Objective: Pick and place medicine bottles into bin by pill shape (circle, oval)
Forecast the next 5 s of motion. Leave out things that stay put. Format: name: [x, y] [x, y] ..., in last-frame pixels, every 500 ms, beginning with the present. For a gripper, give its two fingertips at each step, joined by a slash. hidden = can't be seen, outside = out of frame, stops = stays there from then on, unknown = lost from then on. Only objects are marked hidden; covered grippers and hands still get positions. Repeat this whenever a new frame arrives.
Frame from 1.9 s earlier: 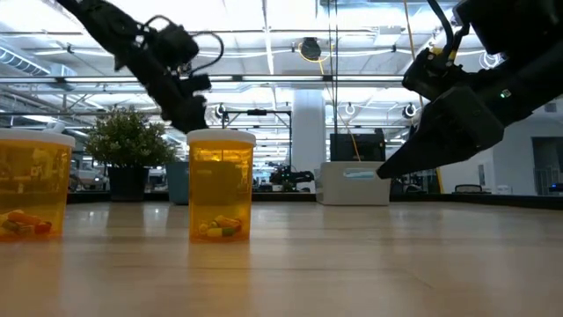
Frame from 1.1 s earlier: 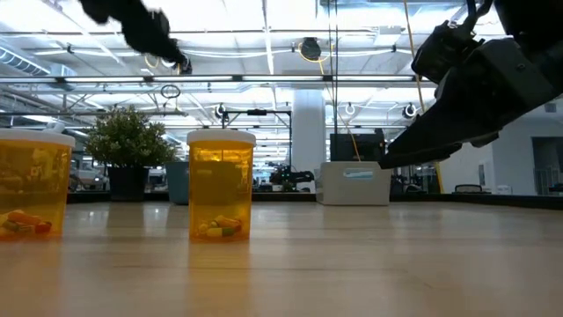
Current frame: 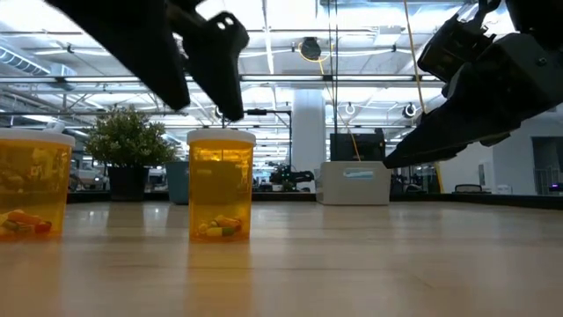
amber pill bottle with white cap: [221, 185] [221, 185] [219, 174] [230, 68] [224, 78] [220, 111] [217, 149] hidden hidden hidden hidden
robot's left gripper: [238, 117]/[184, 106] [240, 164]/[197, 170] [237, 152]/[208, 153] [238, 60]/[222, 55] [227, 63]/[224, 62] [220, 121]/[222, 122] [216, 144]/[219, 146] [217, 175]/[219, 179] [218, 175]/[221, 181] [219, 162]/[222, 167] [211, 127]/[208, 125]
robot's right gripper: [397, 161]/[387, 174] [401, 160]/[390, 175] [405, 159]/[392, 174] [413, 163]/[399, 179] [422, 158]/[406, 177] [426, 155]/[410, 175] [421, 154]/[407, 172] [416, 156]/[404, 172] [416, 156]/[404, 172] [417, 156]/[405, 173] [421, 154]/[409, 174]

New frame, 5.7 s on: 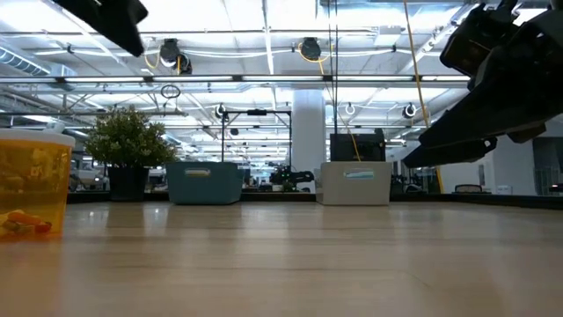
amber pill bottle with white cap: [28, 183] [28, 183] [28, 183] [29, 183] [30, 183] [35, 177] [78, 133] [165, 89] [191, 109] [191, 130] [194, 150]
robot's left gripper: [144, 55]/[100, 25] [111, 23]/outside [56, 79]/outside [78, 135]/outside [87, 163]/outside [75, 162]/[1, 161] [109, 106]/[51, 95] [179, 81]/[158, 76] [196, 100]/[191, 100] [194, 125]/[193, 126] [196, 143]/[195, 144]
robot's right gripper: [419, 154]/[408, 174] [415, 155]/[405, 174] [415, 155]/[405, 174] [416, 155]/[406, 174] [416, 155]/[406, 174] [416, 155]/[406, 174] [417, 155]/[406, 174] [415, 154]/[404, 171] [410, 151]/[397, 165] stops

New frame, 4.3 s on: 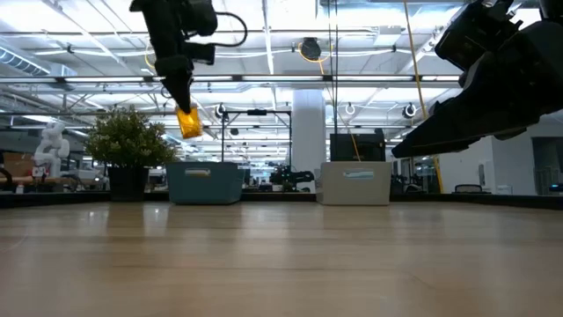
amber pill bottle with white cap: [188, 121] [194, 144] [193, 159] [194, 170] [194, 178] stops
robot's left gripper: [191, 114]/[189, 114] [197, 137]/[196, 139] [195, 151]/[194, 153] [192, 165]/[192, 168] [193, 164]/[193, 168] [195, 115]/[196, 117] [191, 63]/[190, 61] [187, 66]/[186, 64] [185, 72]/[185, 72] [166, 95]/[166, 95] [154, 71]/[154, 71]
robot's right gripper: [407, 151]/[396, 163] [408, 152]/[397, 164] [415, 150]/[401, 164] [415, 149]/[402, 165] [415, 149]/[402, 165] [397, 150]/[390, 162] [366, 87]/[366, 94] [399, 74]/[398, 74] [427, 89]/[427, 89] [431, 89]/[431, 89] [434, 86]/[434, 86]

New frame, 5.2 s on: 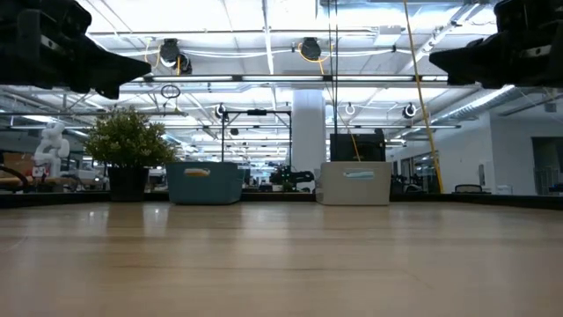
robot's left gripper: [150, 66]/[150, 66] [144, 72]/[144, 71] [144, 76]/[143, 76] [142, 89]/[142, 89] [133, 77]/[133, 77] [132, 73]/[132, 73] [140, 82]/[140, 82] stops
robot's right gripper: [436, 79]/[436, 79] [449, 77]/[449, 77] [451, 91]/[451, 91] [455, 88]/[455, 88] stops

